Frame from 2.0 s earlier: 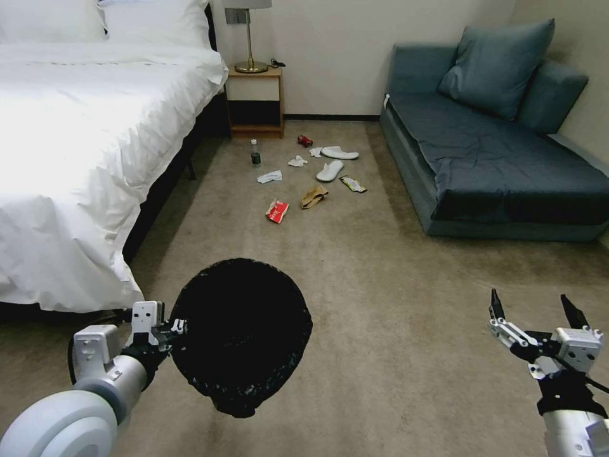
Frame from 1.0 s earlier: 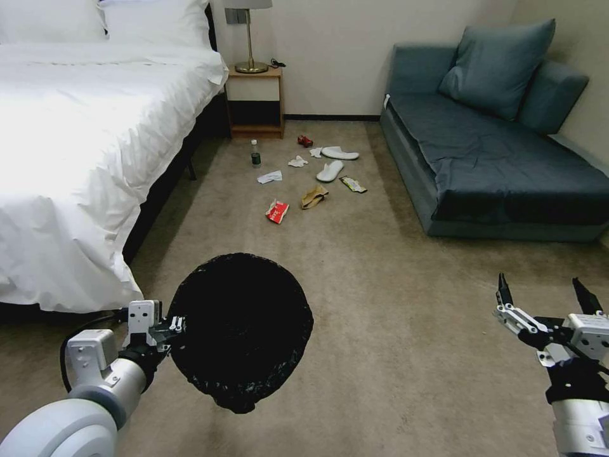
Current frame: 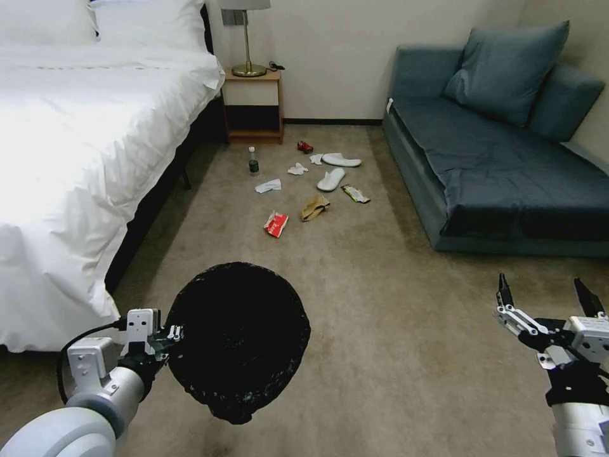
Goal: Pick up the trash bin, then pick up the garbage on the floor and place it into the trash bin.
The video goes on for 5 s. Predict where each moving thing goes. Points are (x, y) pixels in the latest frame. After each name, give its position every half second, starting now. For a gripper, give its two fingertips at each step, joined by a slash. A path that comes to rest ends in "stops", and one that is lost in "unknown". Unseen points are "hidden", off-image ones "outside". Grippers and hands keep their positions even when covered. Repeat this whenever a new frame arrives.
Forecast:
black lined trash bin: (239, 341) (240, 340) (241, 341) (242, 342) (243, 344) (245, 346) (246, 345) (246, 341) (246, 328) (250, 318) (253, 316)
red and white paper packet: (276, 225) (274, 239) (278, 256) (293, 275) (315, 300) (330, 326) (335, 344) (336, 353) stops
brown paper bag: (314, 208) (315, 222) (323, 237) (339, 257) (367, 282) (388, 308) (397, 325) (398, 333) stops
robot's left gripper: (184, 317)/(185, 317) (185, 317)/(186, 317) (187, 318)/(188, 318) (188, 318)/(189, 318) (189, 318)/(190, 318) (189, 319)/(191, 319) (192, 320)/(193, 320) (193, 317)/(194, 317) (192, 300)/(193, 300) (195, 290)/(197, 290) (199, 286)/(200, 286)
robot's right gripper: (577, 282)/(503, 277) (572, 285)/(499, 281) (572, 285)/(498, 280) (574, 285)/(500, 280) (574, 285)/(500, 280) (573, 285)/(499, 280) (570, 285)/(496, 281) (546, 287)/(479, 289) (493, 299)/(444, 304) (443, 316)/(406, 321) (404, 343)/(371, 341)

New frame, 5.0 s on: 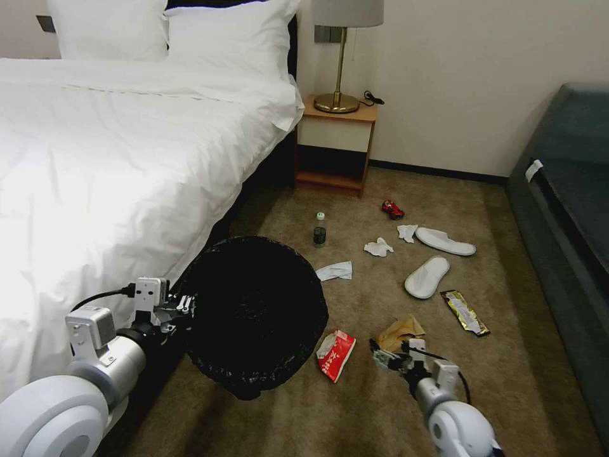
black lined trash bin: (253, 316) (254, 315) (257, 317) (260, 320) (263, 322) (265, 323) (268, 325) (274, 324) (284, 325) (295, 326) (305, 327)
red and white paper packet: (336, 355) (336, 355) (336, 355) (336, 355) (336, 355) (336, 355) (340, 353) (350, 331) (366, 286) (382, 240) (354, 249)
brown paper bag: (399, 335) (399, 335) (399, 335) (399, 335) (399, 335) (399, 335) (399, 335) (401, 336) (405, 338) (410, 341) (412, 342)
robot's left gripper: (199, 286)/(200, 286) (200, 286)/(201, 286) (203, 288)/(205, 288) (207, 290)/(208, 290) (210, 291)/(211, 291) (211, 291)/(212, 291) (215, 295)/(216, 295) (219, 285)/(220, 286) (233, 272)/(234, 272) (249, 293)/(250, 293) (263, 300)/(264, 300)
robot's right gripper: (404, 343)/(371, 341) (375, 343)/(345, 342) (357, 339)/(327, 339) (354, 341)/(325, 340) (345, 346)/(317, 343) (343, 349)/(320, 345) (337, 347)/(332, 346) (364, 333)/(364, 333) (430, 289)/(430, 289) (414, 216)/(414, 216) (349, 246)/(349, 246)

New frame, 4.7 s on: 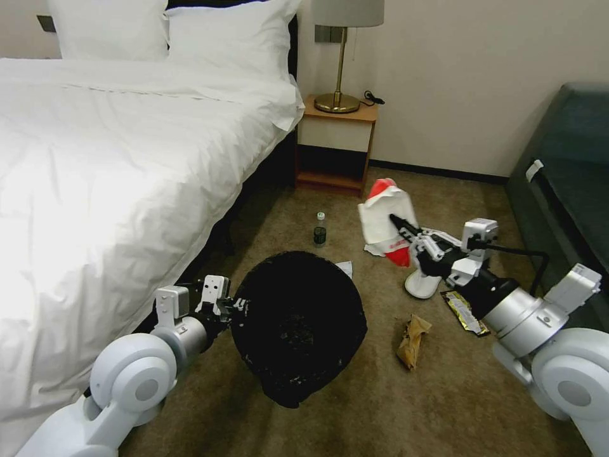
black lined trash bin: (299, 327) (309, 327) (311, 322) (306, 315) (286, 305) (266, 295) (271, 298) (273, 300) stops
red and white paper packet: (388, 222) (332, 267) (316, 300) (308, 322) (288, 311) (268, 301) (274, 304) stops
brown paper bag: (412, 342) (412, 342) (412, 342) (412, 342) (412, 342) (412, 342) (420, 367) (428, 395) (429, 401) stops
robot's left gripper: (253, 296)/(254, 297) (264, 297)/(265, 297) (266, 292)/(267, 292) (262, 286)/(263, 286) (229, 276)/(230, 276) (218, 270)/(219, 270) (222, 273)/(223, 273) stops
robot's right gripper: (390, 219)/(390, 219) (331, 265)/(331, 265) (330, 278)/(313, 286) (369, 245)/(334, 257) (454, 218)/(409, 222) (518, 252)/(468, 245) (511, 258)/(462, 249) (499, 263)/(451, 255) (483, 290)/(438, 281) (458, 344)/(422, 332) (458, 368)/(423, 353)

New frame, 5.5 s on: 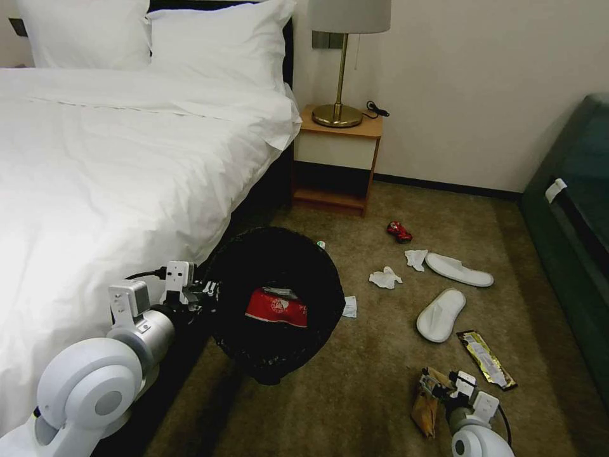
brown paper bag: (429, 401) (429, 401) (429, 401) (428, 401) (428, 401) (427, 401) (423, 397) (419, 392) (411, 391) (410, 391) (417, 372)
robot's right gripper: (459, 387)/(424, 370) (451, 398)/(418, 379) (441, 387)/(421, 376) (437, 358)/(435, 357) (445, 358)/(445, 358) (459, 381)/(445, 374) (461, 400)/(429, 384) (454, 412)/(420, 394) (440, 407)/(409, 392) (422, 401)/(409, 395) (416, 387)/(415, 387)

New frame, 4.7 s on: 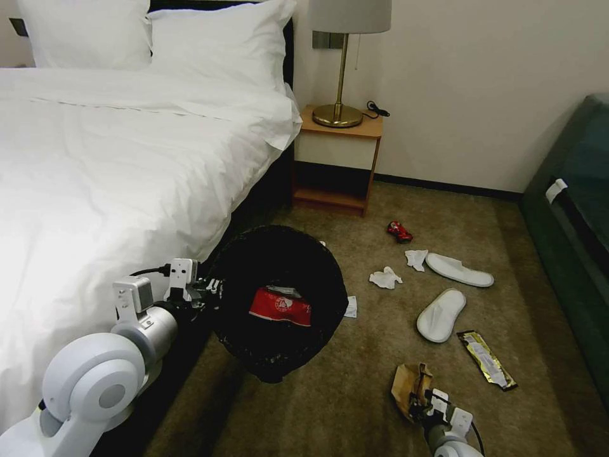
black lined trash bin: (280, 302) (280, 302) (283, 304) (292, 308) (310, 316) (316, 314) (316, 312) (307, 308) (297, 303) stops
red and white paper packet: (281, 305) (281, 305) (284, 308) (292, 314) (308, 321) (313, 320) (314, 317) (306, 313) (298, 308) stops
brown paper bag: (411, 392) (420, 352) (425, 276) (404, 234) (348, 249) (318, 284) (302, 316) (296, 313) (286, 309) stops
robot's left gripper: (227, 274)/(228, 274) (227, 274)/(228, 274) (229, 275)/(230, 275) (246, 282)/(247, 282) (264, 285)/(265, 285) (269, 282)/(269, 283) (271, 281)/(272, 282) (258, 278)/(259, 278) (248, 274)/(249, 274) stops
robot's right gripper: (417, 398)/(412, 395) (423, 362)/(423, 362) (447, 276)/(446, 276) (407, 228)/(407, 228) (349, 255)/(348, 255) (337, 271)/(327, 278) (342, 259)/(312, 278) (400, 213)/(360, 224) (466, 208)/(423, 209) (522, 246)/(476, 242) (534, 266)/(486, 259)

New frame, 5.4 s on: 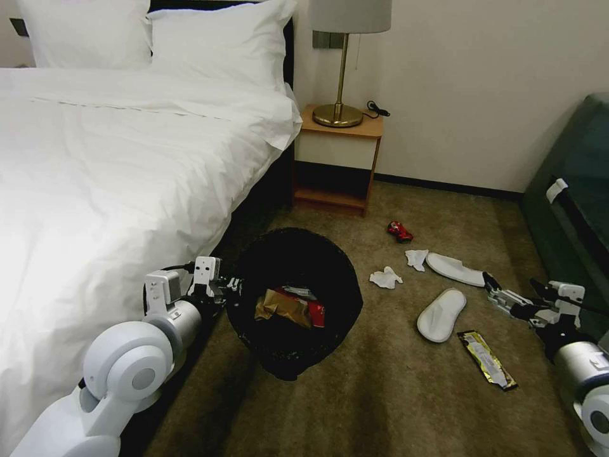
robot's right gripper: (533, 282)/(486, 275) (535, 288)/(488, 280) (529, 289)/(482, 282) (526, 290)/(479, 282) (522, 291)/(476, 283) (522, 292)/(476, 284) (518, 297)/(473, 290) (503, 332)/(466, 327) (507, 370)/(470, 362) (493, 373)/(458, 365) (478, 360)/(445, 352)

